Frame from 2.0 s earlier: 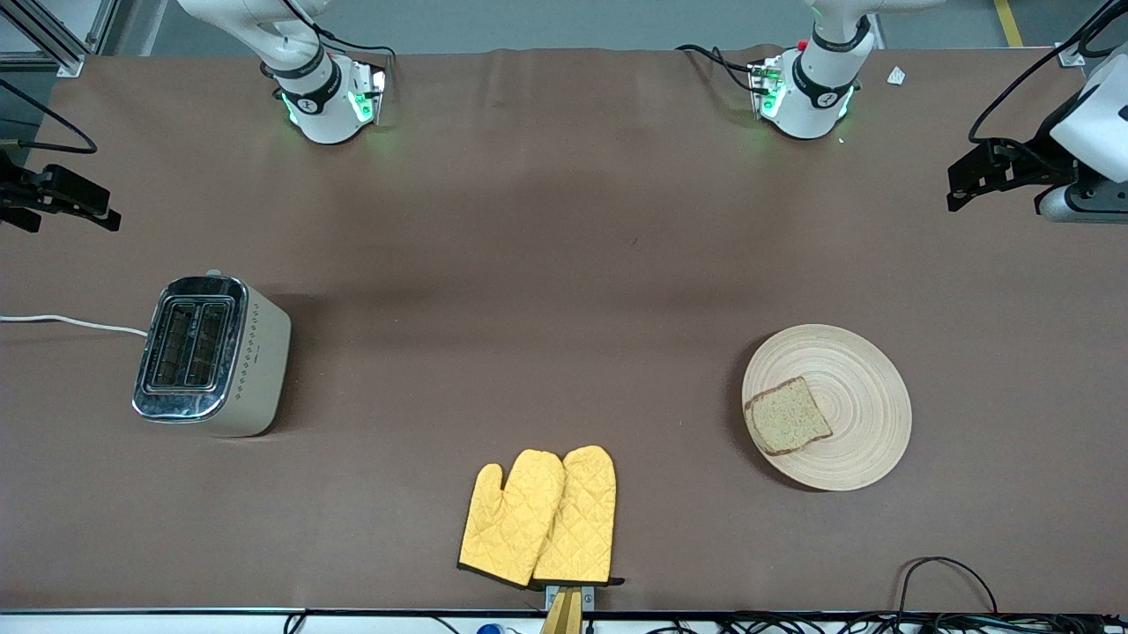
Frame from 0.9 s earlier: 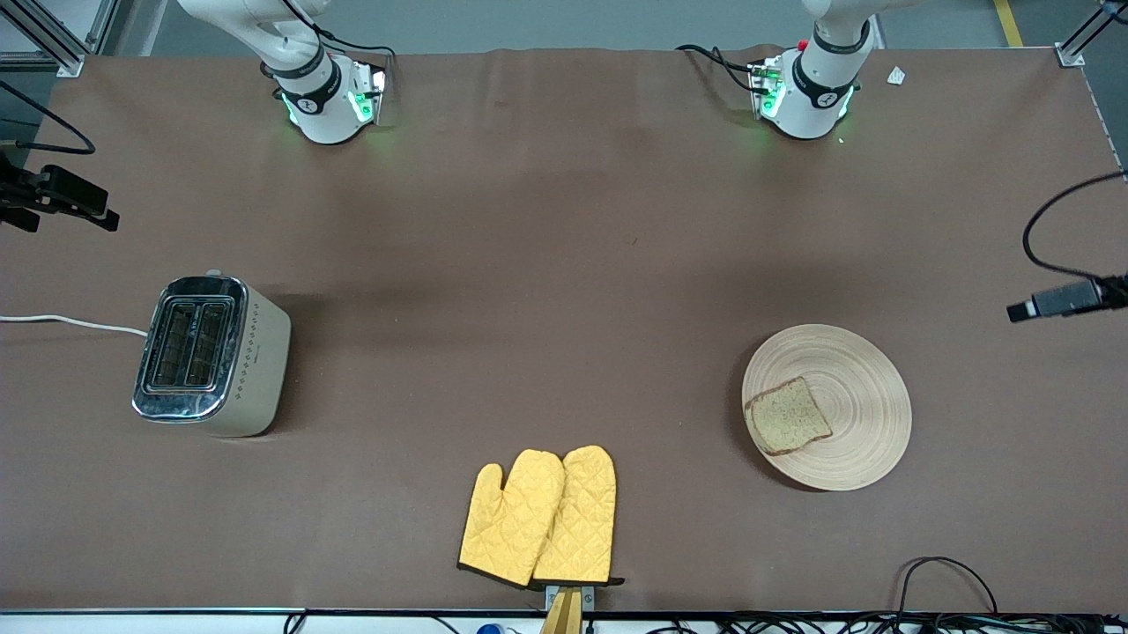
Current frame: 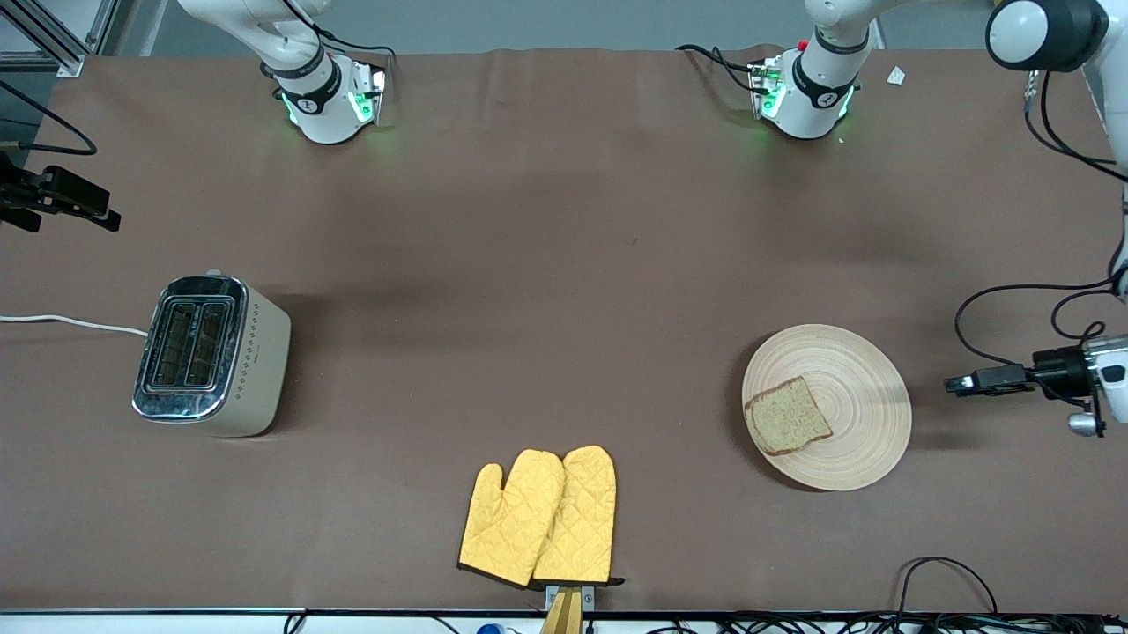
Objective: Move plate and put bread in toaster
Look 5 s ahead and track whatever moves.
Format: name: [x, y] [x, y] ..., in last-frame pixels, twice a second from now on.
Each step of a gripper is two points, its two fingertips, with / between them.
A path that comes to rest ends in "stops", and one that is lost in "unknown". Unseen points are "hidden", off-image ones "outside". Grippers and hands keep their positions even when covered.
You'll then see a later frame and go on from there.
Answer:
round wooden plate: [827, 407] [827, 407] [827, 407] [826, 407] [814, 406] [743, 390] [621, 376] [549, 364] [533, 357] stops
slice of bread: [788, 416] [788, 416] [788, 416] [787, 416] [774, 414] [700, 392] [577, 375] [506, 363] [492, 357] stops
robot's left gripper: [946, 387]/[955, 392] [915, 399]/[921, 403] [893, 402]/[897, 406] [889, 404]/[890, 406] [885, 407]/[886, 408] [814, 402]/[815, 404] [692, 393]/[692, 395] [592, 380]/[593, 382] [595, 370]/[597, 372] [600, 377]/[610, 382] [660, 402]/[685, 407]
robot's right gripper: [43, 226]/[116, 225] [43, 226]/[116, 225] [43, 226]/[117, 225] [44, 226]/[118, 225] [72, 238]/[143, 235] [157, 302]/[218, 296] [190, 320]/[247, 315] [241, 338]/[296, 335] [294, 364]/[346, 362] [361, 368]/[410, 370] [404, 354]/[451, 355]

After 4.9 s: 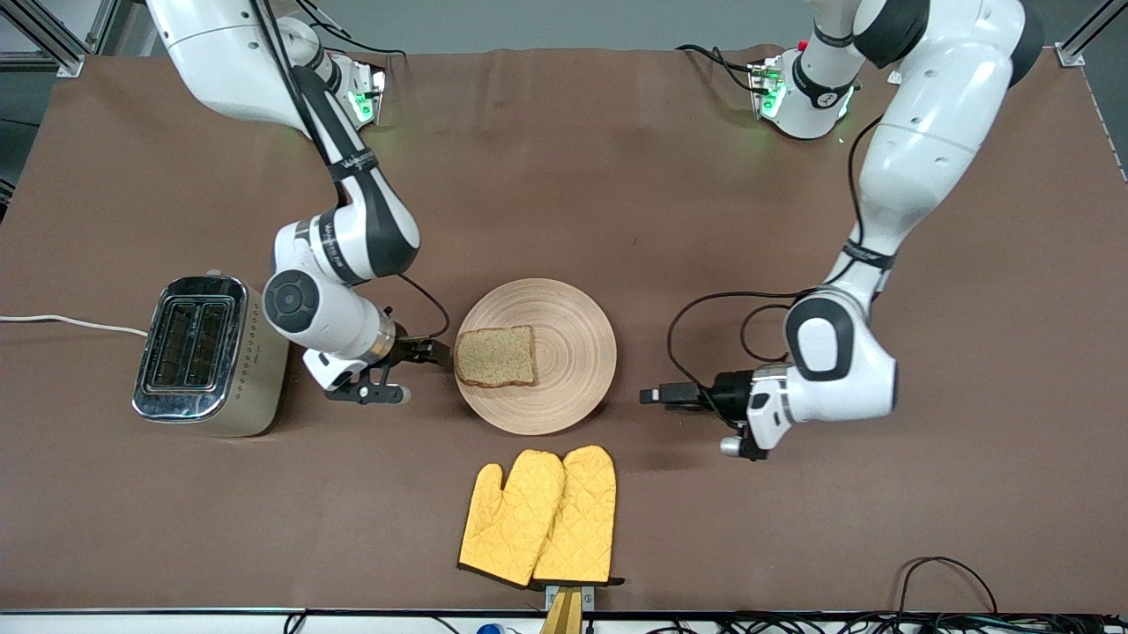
slice of bread: [495, 356] [495, 356] [495, 356] [495, 356] [497, 356] [500, 357] [482, 357] [445, 357] [408, 356] [300, 345] [211, 345]
robot's left gripper: [641, 397]/[664, 404] [719, 396]/[760, 398] [816, 323]/[880, 317] [894, 256]/[968, 244] [920, 204]/[1001, 197] [926, 203]/[1006, 198] stops
robot's right gripper: [394, 359]/[441, 360] [429, 349]/[473, 351] [438, 352]/[476, 354] [448, 351]/[477, 354] [453, 353]/[473, 354] [459, 354]/[468, 355] [464, 354]/[467, 354] [462, 351]/[464, 352] [388, 344]/[391, 344] [286, 336]/[290, 336] [195, 328]/[199, 328]

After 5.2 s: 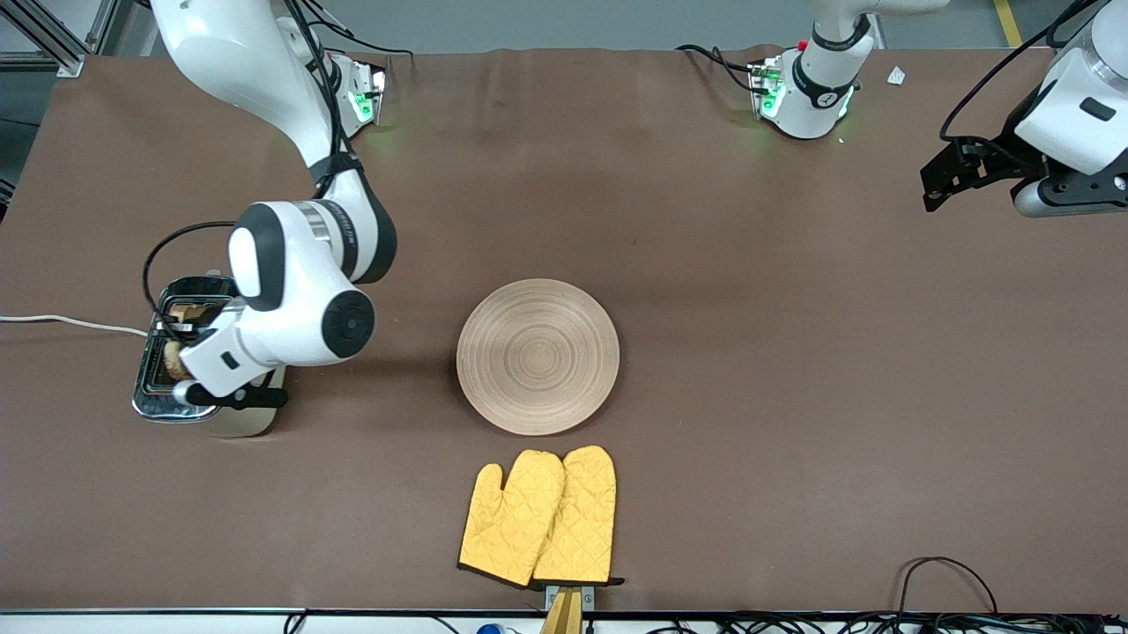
slice of bread: [187, 347] [174, 343] [161, 338] [162, 337] [165, 335] [170, 337] [184, 342] [187, 341] [191, 343] stops
robot's right gripper: [169, 334]/[173, 334] [106, 333]/[111, 335] [123, 317]/[127, 318] [135, 311]/[139, 312] [145, 308]/[148, 310] [154, 307]/[158, 308] [173, 302]/[176, 304] [174, 291]/[177, 292] [177, 310]/[181, 311] [172, 327]/[175, 328] [171, 328]/[195, 337]

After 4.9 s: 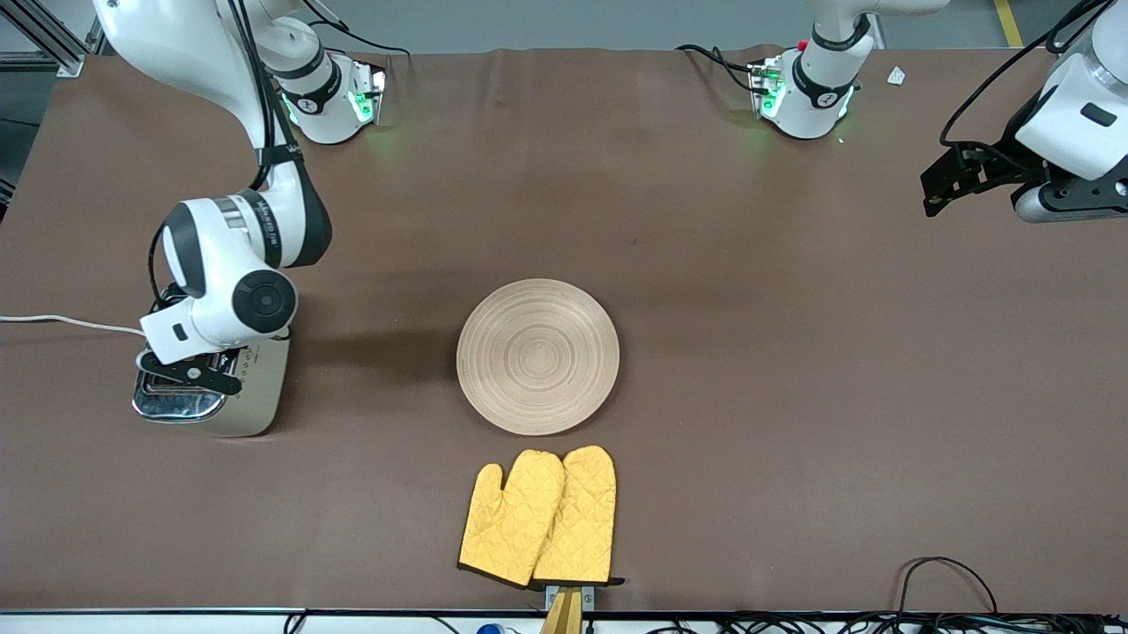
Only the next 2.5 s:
robot's right gripper: [178, 328]/[191, 333] [173, 320]/[232, 341] [133, 288]/[196, 315] [54, 260]/[124, 278] [12, 239]/[85, 245] [21, 238]/[95, 241]

